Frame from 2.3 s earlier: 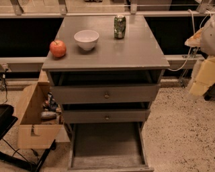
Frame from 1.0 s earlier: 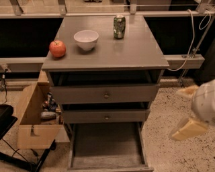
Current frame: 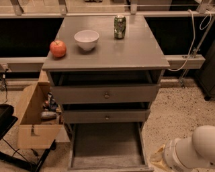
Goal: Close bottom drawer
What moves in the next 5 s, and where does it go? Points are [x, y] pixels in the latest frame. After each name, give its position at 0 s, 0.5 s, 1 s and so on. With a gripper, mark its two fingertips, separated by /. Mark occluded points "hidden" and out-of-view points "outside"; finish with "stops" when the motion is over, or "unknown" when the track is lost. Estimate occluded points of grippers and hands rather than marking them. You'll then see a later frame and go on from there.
grey wooden drawer with knob: [108, 147] [108, 147] [108, 147] [108, 147] [108, 147] [108, 147] [108, 147] [108, 147] [108, 147] [108, 146] [108, 141]
robot gripper with yellow fingers: [150, 159]/[150, 162] [147, 159]/[148, 163] [144, 160]/[145, 163] [139, 162]/[140, 165] [136, 167]/[137, 169] [134, 171]/[135, 171] outside outside outside outside [125, 171]/[126, 171]

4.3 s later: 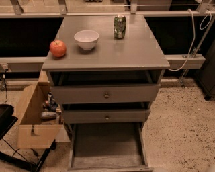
grey wooden drawer with knob: [108, 147] [108, 143] [108, 139] [107, 135] [107, 132] [107, 130] [107, 127] [107, 126] stops
robot gripper with yellow fingers: outside [125, 171]/[126, 171] [122, 168]/[123, 168] [118, 161]/[119, 163] [116, 154]/[116, 157] [114, 148]/[115, 150] [113, 141]/[113, 144] [112, 141]/[113, 143] [112, 138]/[112, 141] [112, 137]/[112, 141] [112, 136]/[110, 144]

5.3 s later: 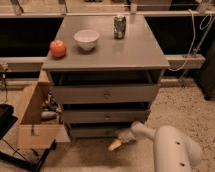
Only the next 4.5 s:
robot gripper with yellow fingers: [115, 131]/[109, 149] [115, 133]/[110, 148] [113, 138]/[111, 145] [118, 144]/[116, 149] [123, 149]/[122, 153] [124, 150]/[125, 153] [121, 145]/[121, 148] [124, 145]/[124, 148] [126, 145]/[125, 149] [145, 148]/[144, 152]

